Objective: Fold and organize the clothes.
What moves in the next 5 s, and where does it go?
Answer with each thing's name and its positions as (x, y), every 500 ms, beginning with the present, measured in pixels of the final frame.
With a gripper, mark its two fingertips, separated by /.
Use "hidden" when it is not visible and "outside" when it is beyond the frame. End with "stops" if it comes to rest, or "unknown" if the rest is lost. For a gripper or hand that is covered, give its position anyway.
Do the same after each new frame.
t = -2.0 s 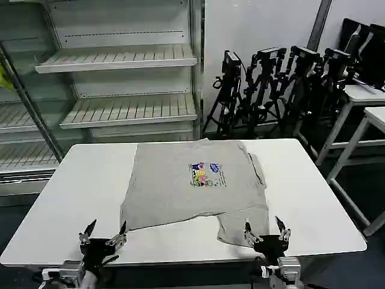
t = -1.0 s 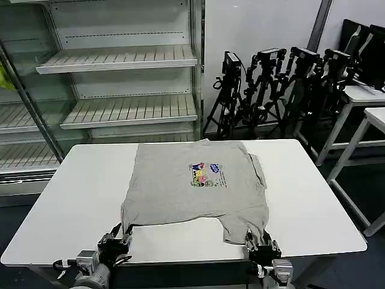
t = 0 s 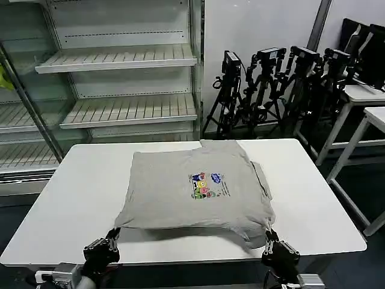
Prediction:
gray T-shirt: (199, 192) (199, 188) (199, 182) (198, 179) (198, 178) (198, 178) (200, 185) (203, 197) (205, 208) stops
robot's left gripper: (119, 227)/(120, 227) (124, 214)/(124, 214) (126, 196)/(126, 196) (119, 187)/(139, 192) (118, 192)/(139, 196) (134, 207)/(134, 207) (138, 212)/(138, 212) (138, 223)/(138, 223) (121, 242)/(145, 246) (115, 214)/(139, 217) (124, 185)/(145, 186)
robot's right gripper: (269, 212)/(269, 212) (259, 189)/(259, 189) (252, 174)/(252, 174) (237, 172)/(256, 169) (243, 179)/(263, 176) (255, 189)/(255, 189) (257, 196)/(257, 196) (266, 211)/(266, 211) (268, 213)/(293, 211) (263, 179)/(287, 177) (252, 154)/(271, 153)

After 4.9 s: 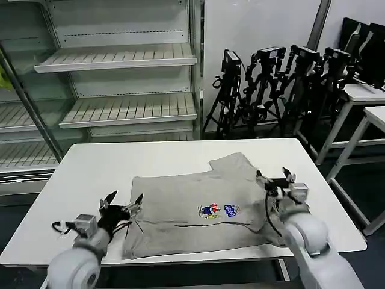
gray T-shirt: (206, 210) (205, 210) (205, 209) (204, 207) (203, 207) (203, 208) (203, 210) (204, 212) (206, 216) (208, 218) (210, 217)
robot's left gripper: (122, 188)/(143, 190) (128, 179)/(147, 180) (139, 182)/(139, 182) (141, 186)/(141, 186) (145, 186)/(145, 186) (142, 178)/(142, 178) (136, 175)/(137, 175) (139, 191)/(140, 191) (131, 206)/(152, 211) (127, 209)/(149, 211) (141, 220)/(141, 220)
robot's right gripper: (254, 157)/(274, 156) (246, 149)/(264, 147) (243, 158)/(244, 158) (240, 163)/(240, 163) (239, 160)/(239, 160) (244, 144)/(244, 144) (252, 144)/(252, 144) (262, 169)/(262, 169) (259, 192)/(279, 191) (269, 201)/(292, 200) (275, 211)/(299, 210)

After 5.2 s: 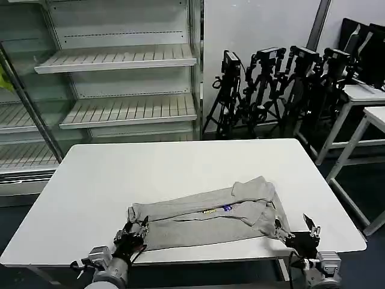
gray T-shirt: (211, 217) (208, 218) (192, 220) (170, 219) (190, 217) (201, 216) stops
robot's left gripper: (142, 223)/(143, 223) (143, 225)/(143, 225) (113, 217)/(113, 217) (103, 205)/(103, 204) (170, 202)/(170, 201) (207, 207)/(214, 194) (212, 199)/(221, 187) (168, 195)/(180, 186) (147, 216)/(160, 207) (152, 223)/(164, 213) (166, 223)/(179, 215)
robot's right gripper: (275, 213)/(299, 212) (275, 213)/(300, 213) (275, 212)/(300, 212) (276, 215)/(301, 215) (276, 220)/(301, 220) (276, 222)/(301, 222) (275, 220)/(300, 220) (270, 218)/(295, 218) (267, 219)/(292, 219) (269, 218)/(294, 218) (270, 220)/(295, 219)

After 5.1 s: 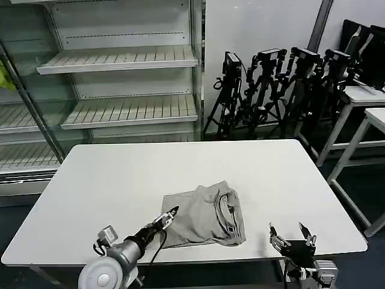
gray T-shirt: (203, 216) (203, 216) (203, 216) (189, 217) (143, 208) (126, 200) (166, 194) (196, 193) (200, 194) (205, 195) (207, 195)
robot's left gripper: (168, 222)/(182, 214) (179, 215)/(180, 214) (177, 216)/(177, 216) (164, 210)/(164, 210) (93, 200)/(93, 200) (119, 183)/(120, 182) (197, 177)/(197, 177) (223, 181)/(239, 175) (194, 161)/(213, 162) (138, 179)/(162, 181) (121, 194)/(147, 198)
robot's right gripper: (270, 220)/(295, 219) (270, 220)/(294, 220) (266, 219)/(291, 219) (264, 217)/(288, 216) (257, 210)/(280, 209) (256, 209)/(279, 208) (261, 211)/(284, 210) (260, 210)/(284, 208) (261, 205)/(285, 204) (259, 199)/(285, 197) (257, 197)/(283, 195)

